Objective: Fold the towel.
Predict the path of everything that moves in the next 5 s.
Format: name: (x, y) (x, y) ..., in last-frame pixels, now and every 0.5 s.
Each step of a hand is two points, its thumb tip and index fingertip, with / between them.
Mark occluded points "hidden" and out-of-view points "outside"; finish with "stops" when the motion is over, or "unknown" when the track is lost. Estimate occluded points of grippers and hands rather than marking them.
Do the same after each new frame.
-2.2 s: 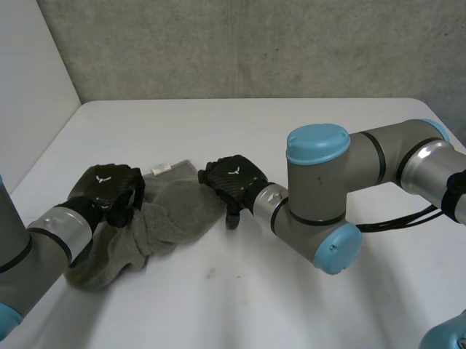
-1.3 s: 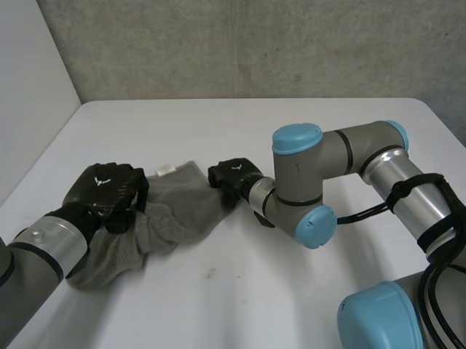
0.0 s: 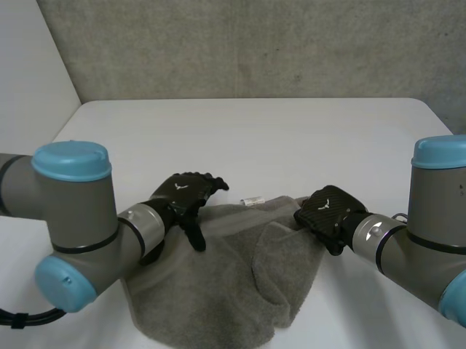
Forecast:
gray towel: (222, 270) (245, 237) (278, 195) (276, 205) (243, 204) (220, 172) (216, 151) (221, 180) (232, 207) (232, 208) (233, 210)
left hand: (200, 248)/(227, 188) (199, 180)/(207, 158) (205, 151)/(218, 100) (246, 184)/(262, 143) (207, 179)/(218, 155) (172, 129)/(180, 108) (169, 126)/(178, 107) (162, 238)/(181, 199) (159, 304)/(193, 241) (168, 285)/(201, 237) (177, 266)/(209, 233)
right hand: (317, 238)/(298, 220) (308, 174)/(291, 155) (298, 134)/(281, 112) (302, 175)/(283, 152) (303, 187)/(285, 165) (298, 129)/(281, 107) (292, 108)/(276, 86) (295, 193)/(278, 175) (303, 233)/(286, 217) (302, 239)/(284, 222) (300, 244)/(283, 228)

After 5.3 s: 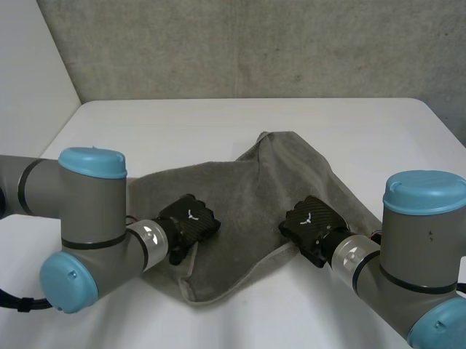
gray towel: (233, 212) (233, 212) (233, 212) (233, 212) (223, 201) (227, 185) (236, 170) (244, 154) (242, 171) stops
left hand: (182, 254)/(214, 230) (182, 256)/(210, 235) (181, 256)/(208, 236) (169, 247)/(192, 226) (121, 219)/(135, 203) (111, 190)/(122, 176) (114, 161)/(122, 149) (116, 132)/(122, 122) (93, 156)/(99, 145) (98, 163)/(105, 153) (100, 164)/(106, 154)
right hand: (299, 247)/(282, 231) (299, 247)/(282, 231) (299, 247)/(282, 231) (300, 245)/(284, 229) (325, 200)/(307, 181) (322, 189)/(303, 173) (309, 189)/(292, 177) (297, 189)/(280, 181) (309, 179)/(285, 153) (357, 224)/(348, 193) (355, 215)/(344, 199)

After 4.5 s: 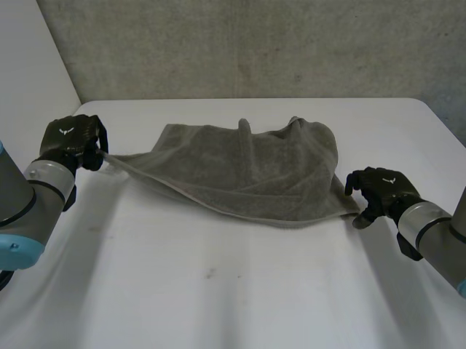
gray towel: (244, 172) (244, 172) (250, 174) (257, 175) (262, 179) (261, 188) (260, 197) (259, 200) (256, 199) (260, 202) (264, 206)
left hand: (98, 163)/(105, 153) (100, 164)/(106, 154) (85, 158)/(93, 147) (71, 152)/(80, 140) (65, 148)/(74, 132) (91, 156)/(99, 122) (118, 163)/(125, 112) (131, 183)/(139, 122) (135, 210)/(146, 145) (147, 210)/(160, 143) (158, 210)/(174, 142)
right hand: (357, 224)/(348, 193) (355, 215)/(344, 199) (381, 190)/(367, 171) (408, 164)/(389, 144) (426, 145)/(403, 121) (405, 154)/(381, 121) (385, 162)/(360, 120) (385, 188)/(362, 149) (399, 226)/(380, 198) (381, 230)/(362, 200) (363, 234)/(344, 203)

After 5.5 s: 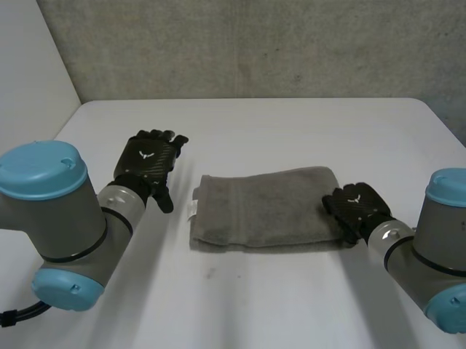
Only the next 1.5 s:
gray towel: (267, 209) (244, 206) (240, 214) (240, 215)
left hand: (169, 210)/(187, 140) (160, 204)/(177, 132) (171, 184)/(183, 111) (226, 243)/(237, 179)
right hand: (345, 238)/(326, 205) (233, 230)/(210, 201) (261, 211)/(234, 147) (285, 230)/(270, 172)

